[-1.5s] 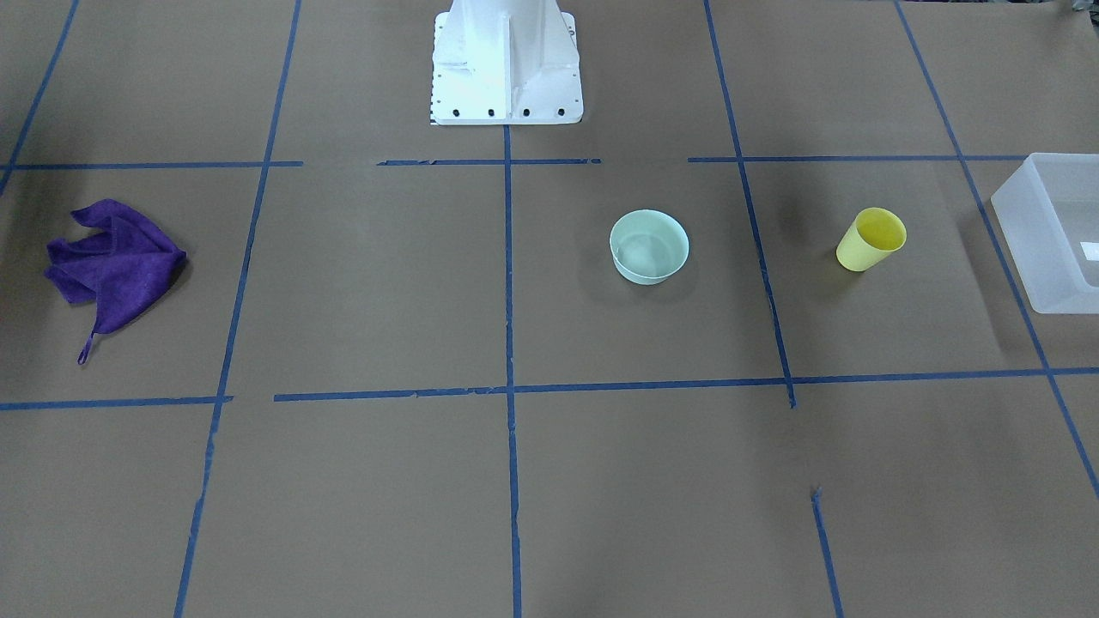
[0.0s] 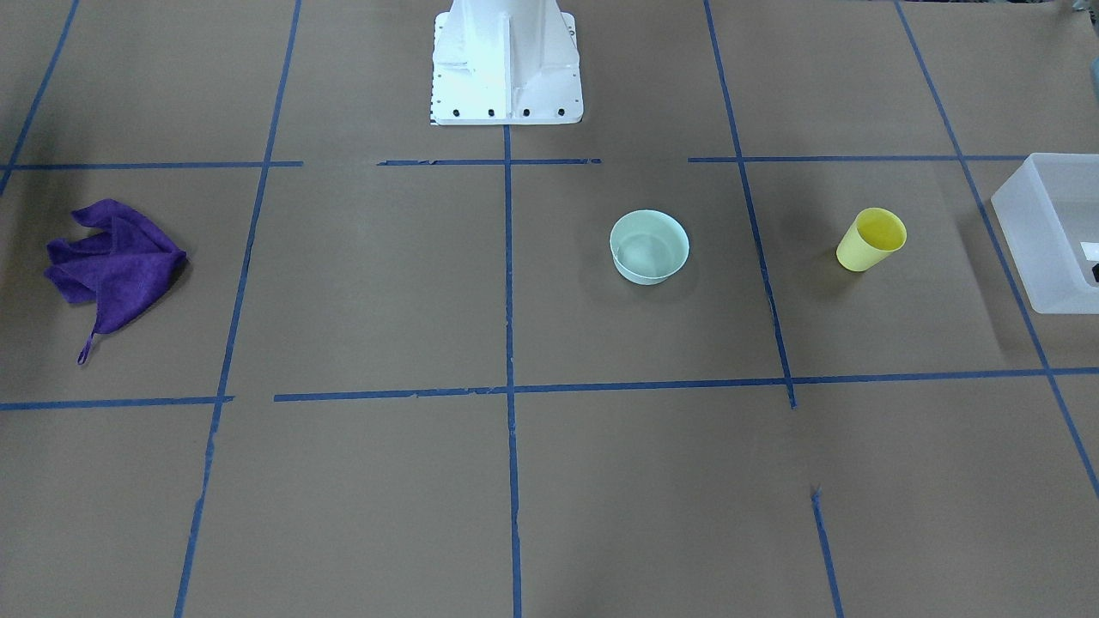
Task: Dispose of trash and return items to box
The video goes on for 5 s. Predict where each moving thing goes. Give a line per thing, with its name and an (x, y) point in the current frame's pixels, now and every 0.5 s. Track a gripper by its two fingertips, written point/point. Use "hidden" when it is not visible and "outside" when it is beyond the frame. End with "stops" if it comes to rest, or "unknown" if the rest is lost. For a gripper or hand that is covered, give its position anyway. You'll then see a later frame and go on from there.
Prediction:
yellow cup: (871, 240) (871, 240) (871, 240) (871, 240) (871, 240) (871, 240) (905, 226) (938, 212) (1009, 214) (1088, 219) hidden
left gripper: outside outside outside outside outside outside outside outside outside (100, 268)/(26, 275) (136, 267)/(67, 273)
right gripper: outside outside (906, 234)/(962, 234) (900, 235)/(940, 235) (894, 237)/(919, 237) (889, 238)/(899, 238) (924, 224)/(934, 224) (960, 210)/(969, 210) outside outside outside

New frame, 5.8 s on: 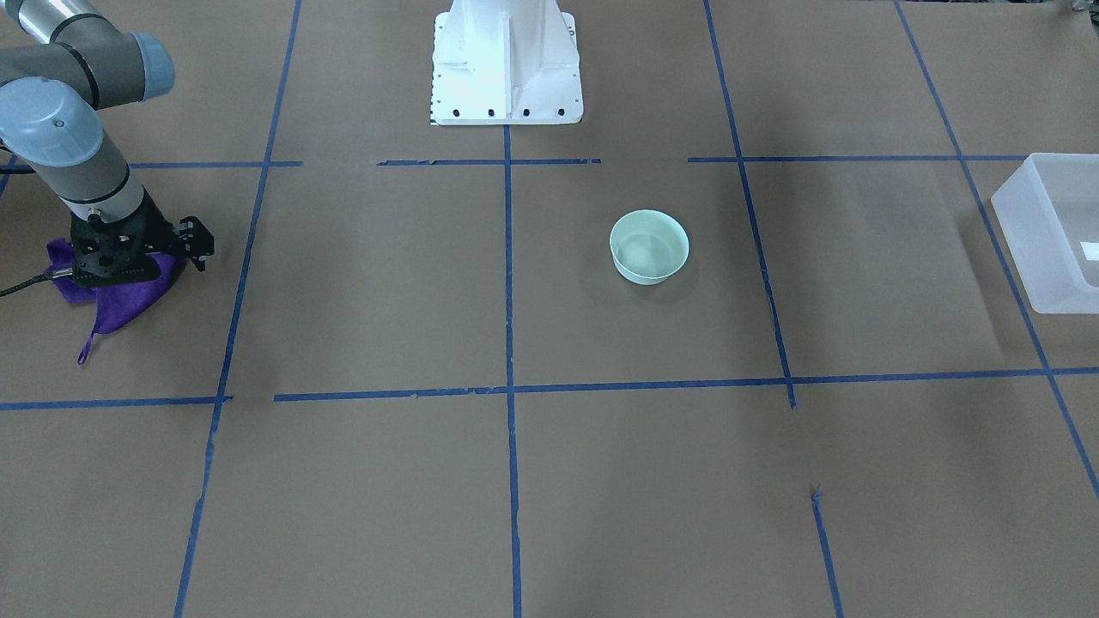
purple cloth: (115, 266) (114, 268) (113, 271) (112, 273) (82, 268) (51, 262) (28, 259) (15, 258) (5, 258) (4, 258) hidden
left gripper: (201, 266)/(141, 270) (185, 266)/(141, 269) (168, 266)/(141, 268) (152, 266)/(141, 268) outside outside outside outside outside outside outside

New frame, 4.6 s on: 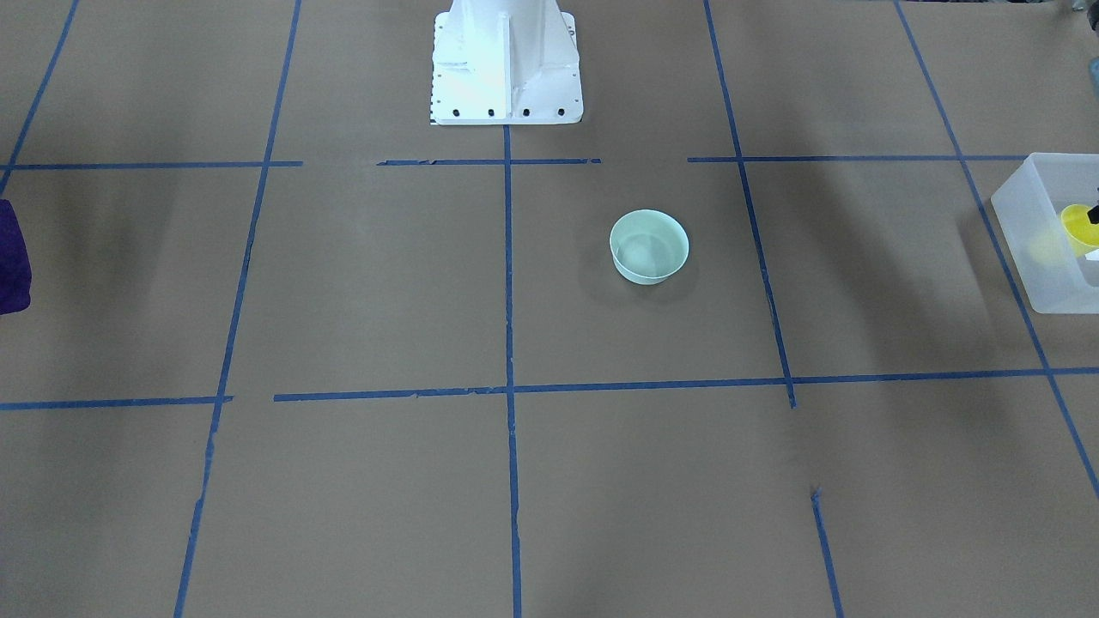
pale green bowl: (649, 247) (649, 247) (649, 247) (649, 247) (649, 247) (649, 247) (649, 247) (649, 247) (649, 247) (656, 247) (701, 248)
right gripper: outside outside outside outside outside (768, 220)/(826, 223) (720, 220)/(777, 220) (700, 228)/(745, 227) (683, 236)/(715, 235) (676, 244)/(697, 242) (724, 245)/(740, 245)

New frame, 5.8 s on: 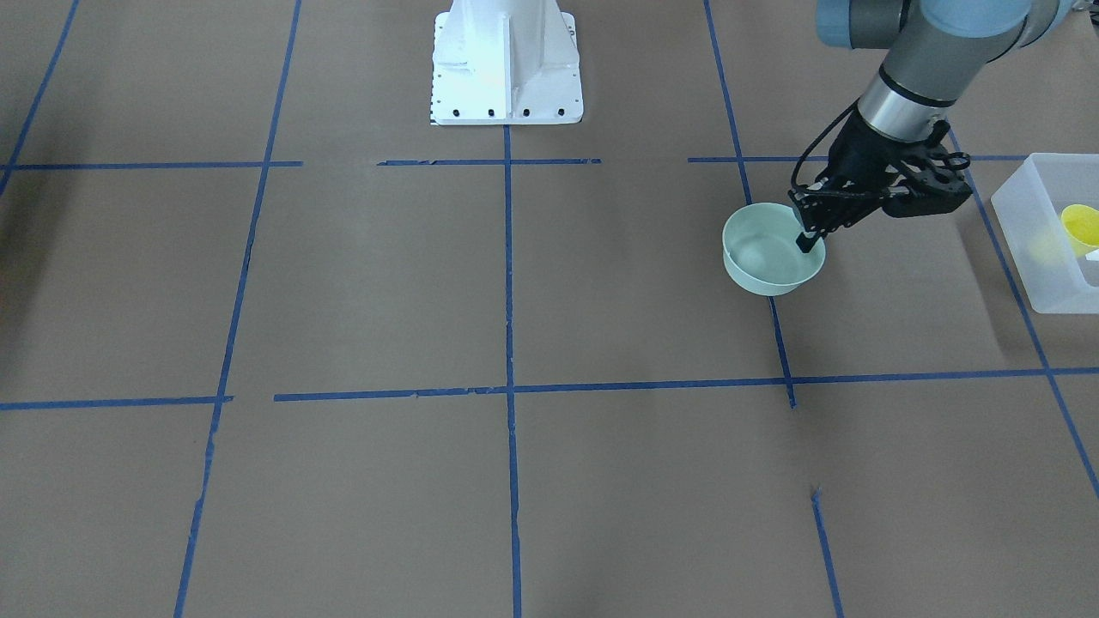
pale green bowl: (773, 249) (940, 250) (1096, 251) hidden hidden hidden hidden hidden hidden hidden hidden

